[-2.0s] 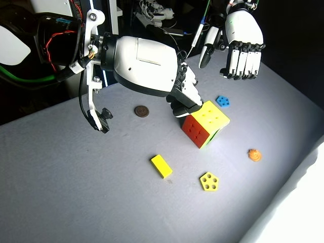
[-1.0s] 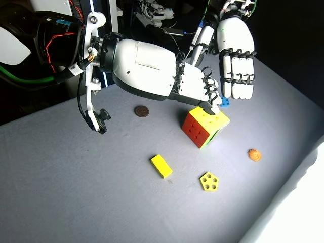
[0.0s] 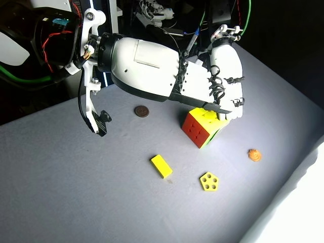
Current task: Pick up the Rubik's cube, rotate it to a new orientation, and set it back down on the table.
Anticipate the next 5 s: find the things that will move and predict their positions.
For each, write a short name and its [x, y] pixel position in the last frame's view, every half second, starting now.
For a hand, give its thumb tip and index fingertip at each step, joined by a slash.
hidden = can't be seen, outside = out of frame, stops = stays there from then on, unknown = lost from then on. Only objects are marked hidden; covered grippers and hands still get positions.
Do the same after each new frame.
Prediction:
Rubik's cube: [205, 125] [205, 125] [205, 125] [205, 125] [205, 125] [205, 125] [205, 125] [205, 125] [205, 125] [202, 119] [201, 112]
left robot hand: [181, 87]/[228, 91] [181, 86]/[228, 90] [181, 84]/[227, 88] [181, 82]/[224, 85] [180, 83]/[223, 87] [180, 84]/[222, 89] [179, 85]/[221, 90] [179, 85]/[222, 90] [179, 86]/[221, 91] [176, 89]/[220, 94] [172, 92]/[210, 96]
right robot hand: [191, 98]/[222, 119] [191, 102]/[221, 128] [194, 106]/[224, 135] [195, 109]/[227, 139] [196, 111]/[228, 140] [196, 111]/[228, 141] [197, 112]/[228, 142] [197, 112]/[227, 141] [196, 111]/[223, 138] [194, 103]/[218, 132] [193, 93]/[219, 126]

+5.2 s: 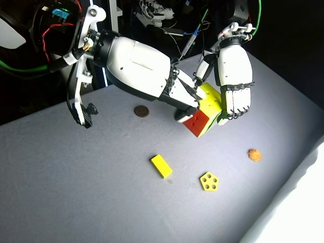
Rubik's cube: [201, 110] [197, 106] [201, 107] [203, 107] [204, 106] [205, 105] [207, 105] [208, 105] [210, 105] [211, 105] [213, 104]
left robot hand: [171, 94]/[205, 97] [167, 93]/[197, 92] [165, 94]/[194, 93] [164, 94]/[191, 94] [164, 96]/[190, 94] [164, 97]/[188, 95] [165, 99]/[188, 96] [168, 102]/[189, 97] [170, 104]/[190, 99] [171, 107]/[190, 102] [173, 109]/[190, 104]
right robot hand: [193, 90]/[220, 124] [189, 85]/[215, 121] [192, 86]/[219, 121] [193, 86]/[221, 121] [194, 87]/[222, 121] [194, 87]/[222, 121] [195, 88]/[224, 120] [196, 88]/[226, 120] [197, 89]/[227, 120] [198, 88]/[230, 120] [200, 88]/[232, 119]

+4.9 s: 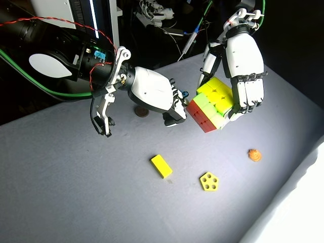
Rubik's cube: [213, 104] [214, 104] [215, 104] [216, 105] [213, 105] [209, 107] [204, 110] [197, 112] [191, 116] [190, 118] [190, 118]
left robot hand: [172, 109]/[189, 104] [174, 109]/[191, 103] [177, 107]/[195, 102] [178, 111]/[194, 102] [175, 109]/[189, 100] [169, 105]/[189, 100] [163, 99]/[190, 100] [160, 97]/[192, 99] [160, 97]/[193, 100] [160, 97]/[193, 100] [161, 97]/[195, 99]
right robot hand: [199, 88]/[231, 119] [200, 88]/[232, 119] [201, 89]/[234, 119] [201, 89]/[235, 119] [199, 87]/[232, 119] [196, 89]/[226, 121] [192, 92]/[219, 123] [186, 94]/[210, 125] [183, 97]/[205, 128] [183, 99]/[205, 130] [183, 99]/[209, 131]

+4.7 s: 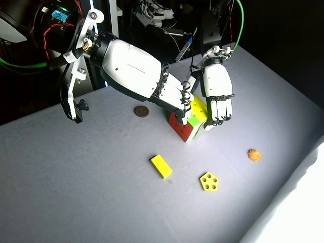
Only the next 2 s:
left robot hand: [160, 97]/[193, 100] [162, 97]/[197, 99] [162, 98]/[195, 97] [160, 100]/[187, 96] [158, 101]/[180, 94]
right robot hand: [183, 99]/[206, 130] [183, 99]/[211, 132] [185, 96]/[212, 125] [189, 90]/[211, 113] [192, 85]/[211, 100]

